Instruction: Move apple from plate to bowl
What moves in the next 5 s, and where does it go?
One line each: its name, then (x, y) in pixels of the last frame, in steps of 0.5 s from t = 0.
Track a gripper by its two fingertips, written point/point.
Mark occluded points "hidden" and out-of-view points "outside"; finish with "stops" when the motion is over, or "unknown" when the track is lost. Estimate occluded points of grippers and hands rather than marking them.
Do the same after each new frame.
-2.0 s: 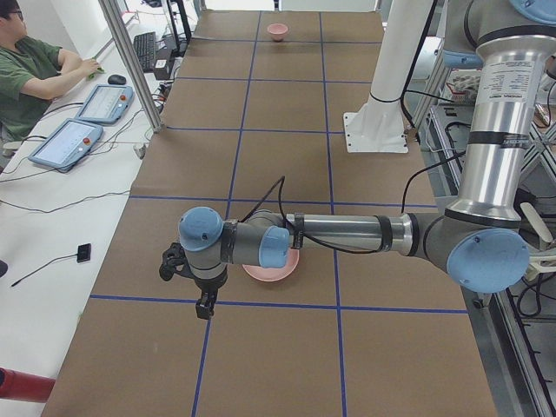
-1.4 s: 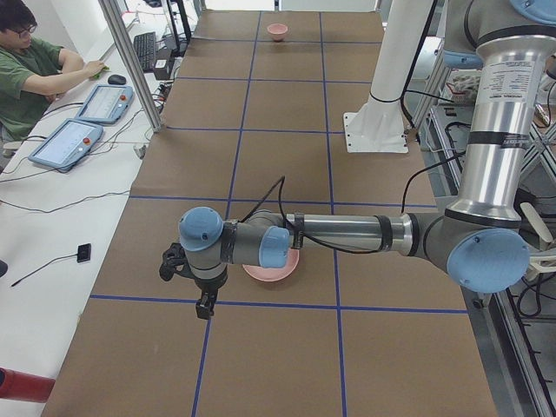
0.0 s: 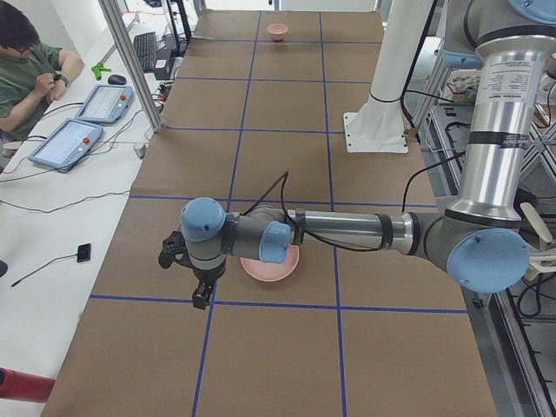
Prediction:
small pink bowl: (277, 32) (277, 32) (277, 32) (277, 32) (277, 32) (275, 33) (272, 35) (261, 52) (249, 70) (238, 87) (245, 101)
robot's left gripper: (206, 303)/(219, 273) (206, 304)/(220, 274) (206, 304)/(220, 274) (205, 303)/(219, 273) (205, 302)/(219, 273) (204, 301)/(218, 272) (203, 300)/(218, 271) (196, 292)/(212, 264) (197, 298)/(208, 269) (196, 313)/(206, 282) (196, 301)/(205, 271)
robot's right gripper: (271, 8)/(272, 1) (274, 15)/(275, 8) (278, 21)/(277, 15) (280, 28)/(280, 22) (278, 32)/(278, 27) (278, 33)/(278, 30) (272, 31)/(272, 31) (251, 26)/(251, 26) (230, 49)/(230, 49) (241, 84)/(242, 84) (260, 110)/(260, 110)

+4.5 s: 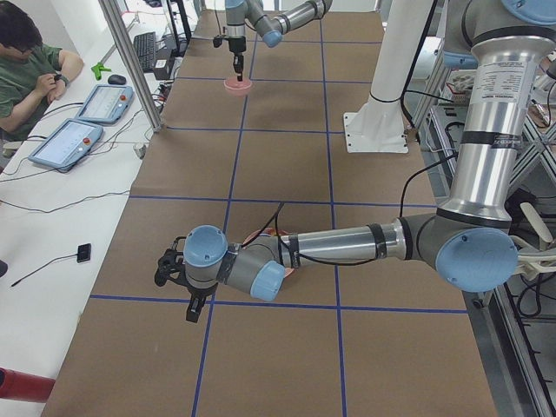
small pink bowl: (238, 86) (245, 101) (252, 115) (255, 123) stops
robot's left gripper: (196, 314)/(207, 283) (196, 302)/(205, 271) (196, 301)/(205, 270) (196, 301)/(205, 270) (206, 272)/(212, 244) (246, 234)/(247, 211) (266, 239)/(267, 217) (271, 244)/(272, 223) (272, 247)/(273, 225) (274, 249)/(275, 228) (274, 252)/(275, 231)
robot's right gripper: (240, 83)/(240, 83) (259, 109)/(259, 109) (259, 117)/(259, 117) (256, 118)/(256, 115) (246, 107)/(249, 99) (238, 88)/(242, 81) (239, 82)/(243, 76) stops

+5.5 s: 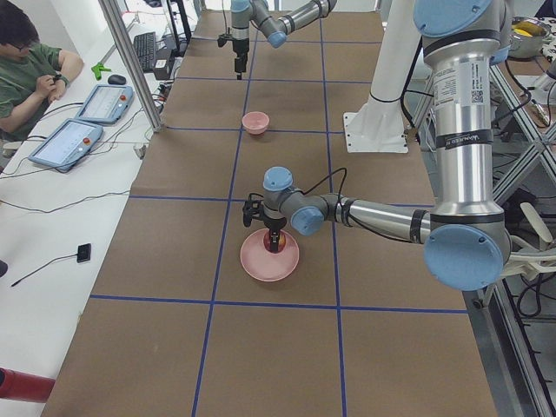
red and yellow apple: (275, 242) (268, 203) (261, 164) (255, 129) (250, 108) (252, 111) (255, 119) stops
robot's left gripper: (273, 251)/(274, 232) (276, 234)/(277, 217) (262, 176)/(262, 162) (256, 132)/(254, 118) (252, 110)/(248, 98) (251, 120)/(248, 109) (258, 125)/(255, 114) (260, 126)/(257, 115) (259, 126)/(256, 115) (256, 126)/(253, 113) (252, 124)/(250, 109)

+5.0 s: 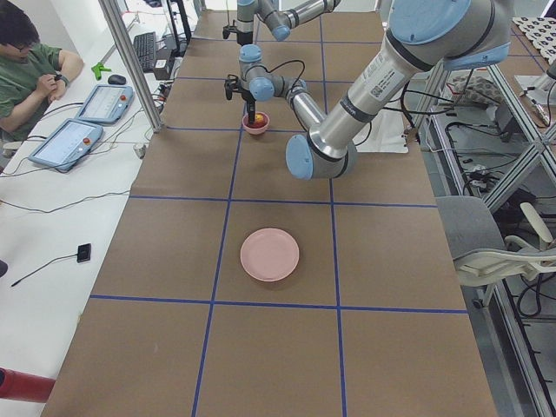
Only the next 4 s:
robot's left gripper: (251, 125)/(250, 110) (240, 144)/(243, 128) (199, 193)/(210, 175) (181, 264)/(193, 238) (205, 313)/(212, 282) (219, 321)/(225, 289) (226, 315)/(231, 283) stops
robot's right gripper: (244, 74)/(246, 66) (241, 69)/(243, 62) (237, 48)/(239, 39) (246, 21)/(248, 14) (256, 13)/(259, 7) (262, 12)/(266, 6) (266, 12)/(269, 6) stops

